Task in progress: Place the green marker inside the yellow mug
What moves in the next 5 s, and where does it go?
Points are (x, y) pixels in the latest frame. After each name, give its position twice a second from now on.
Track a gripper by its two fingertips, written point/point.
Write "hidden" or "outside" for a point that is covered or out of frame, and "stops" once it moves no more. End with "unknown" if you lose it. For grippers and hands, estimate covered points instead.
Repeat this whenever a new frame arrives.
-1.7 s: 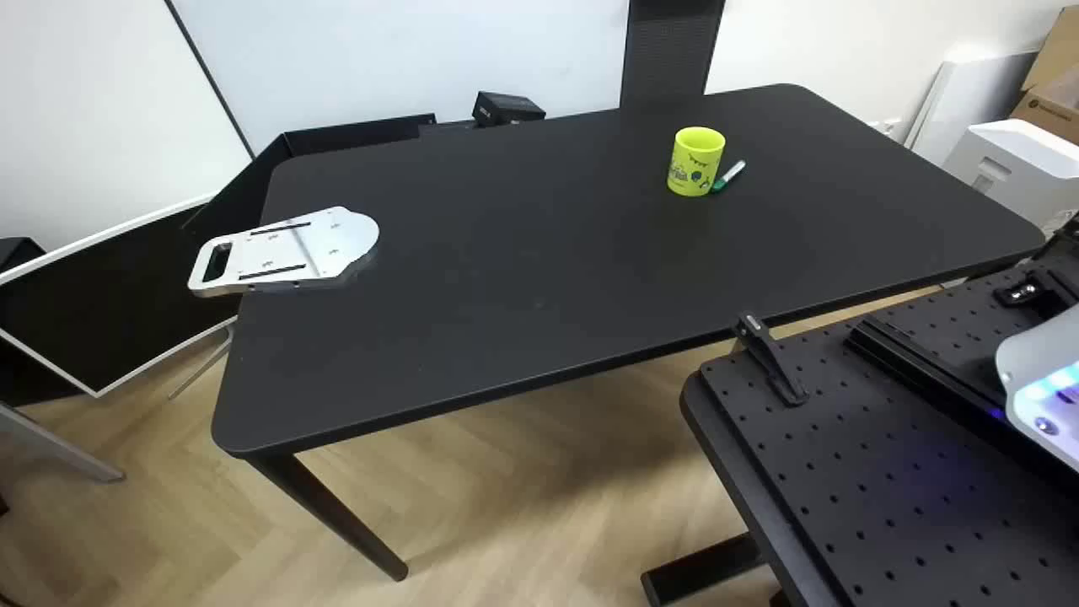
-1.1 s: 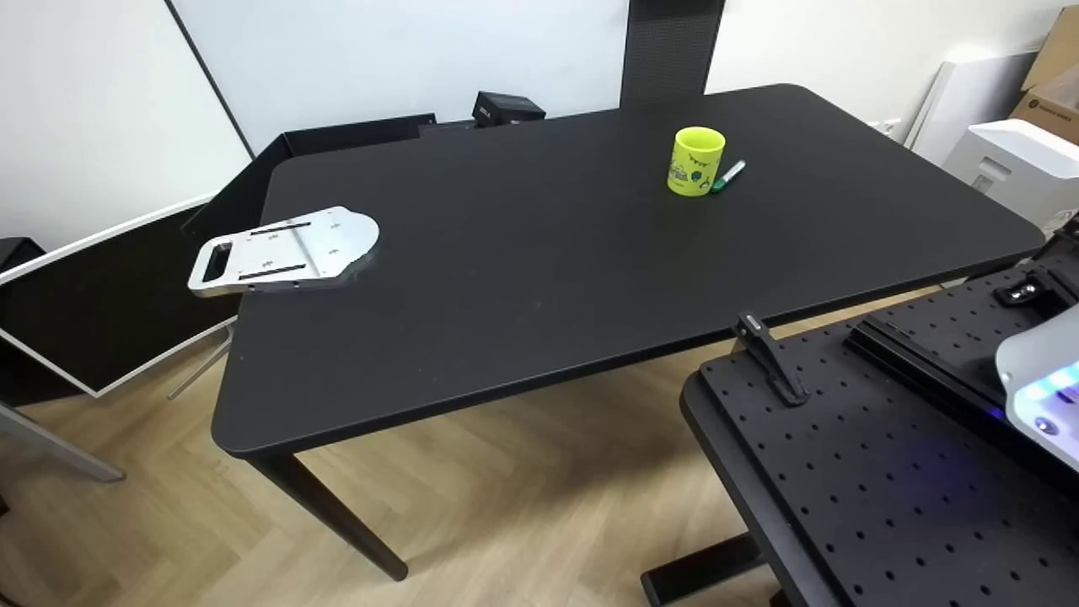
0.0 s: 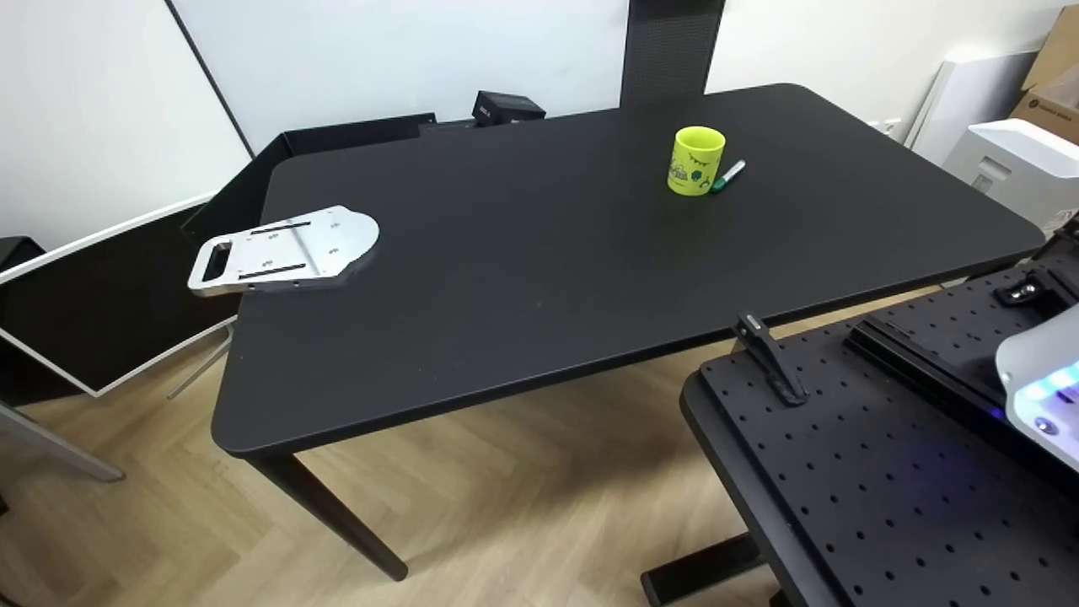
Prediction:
gripper: outside outside outside/(770, 2) (811, 20)/(753, 20) (788, 46)/(737, 36) (786, 50)/(736, 38) (787, 63)/(737, 52) (792, 101)/(745, 90) (787, 131)/(743, 120) (773, 146)/(730, 134) (763, 157)/(722, 145)

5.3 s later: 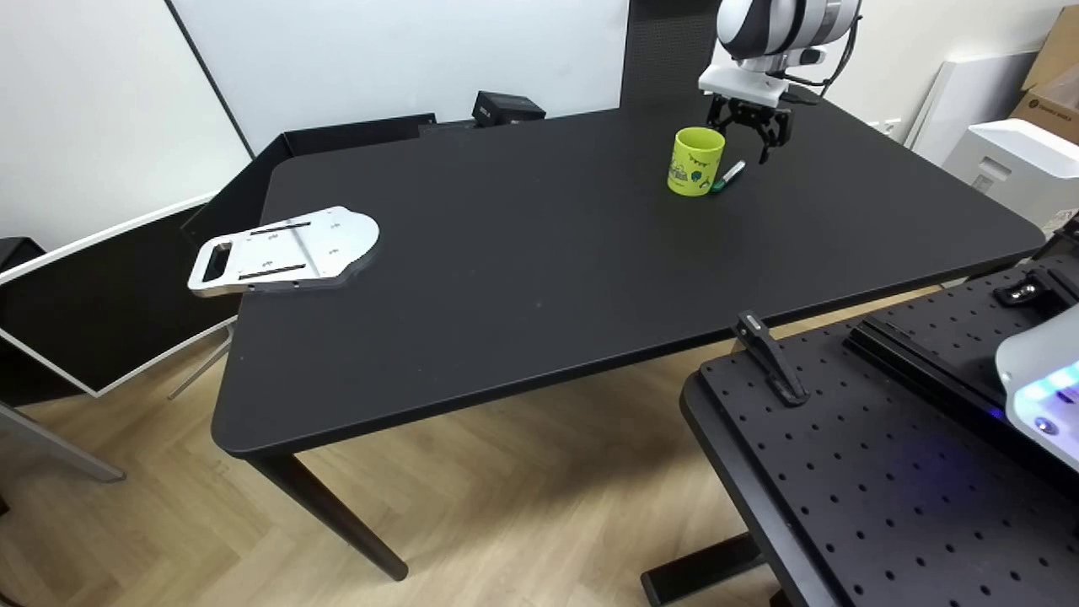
green marker: (728, 175) (728, 175) (728, 175) (728, 175) (728, 175) (728, 175) (728, 175) (729, 174) (733, 153) (741, 123) (732, 110)
gripper: (760, 162)/(720, 149) (758, 164)/(718, 150) (758, 166)/(718, 152) (759, 167)/(719, 153) (760, 168)/(719, 155) (762, 173)/(722, 159) (747, 178)/(726, 170) (741, 173)/(732, 170) (748, 148)/(739, 145) (756, 113)/(746, 110) (747, 93)/(736, 91)

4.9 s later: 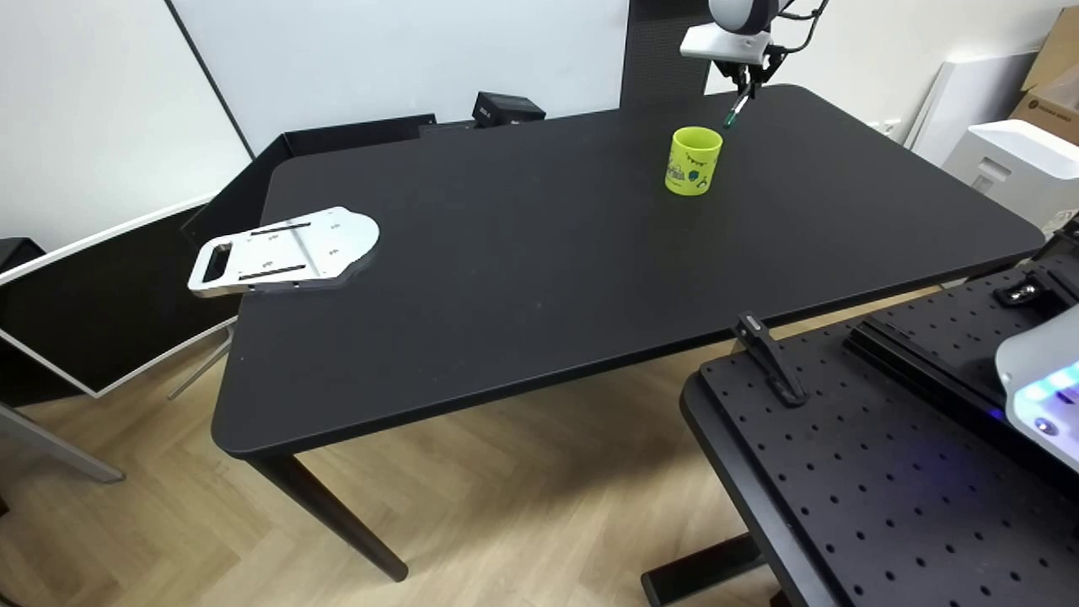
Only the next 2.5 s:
green marker: (737, 110) (718, 110) (710, 119) (704, 129) (698, 139) (696, 146)
gripper: (752, 94)/(742, 93) (731, 90)/(720, 89) (719, 84)/(708, 84) (715, 95)/(703, 95) (704, 116)/(693, 116) (716, 114)/(684, 116)

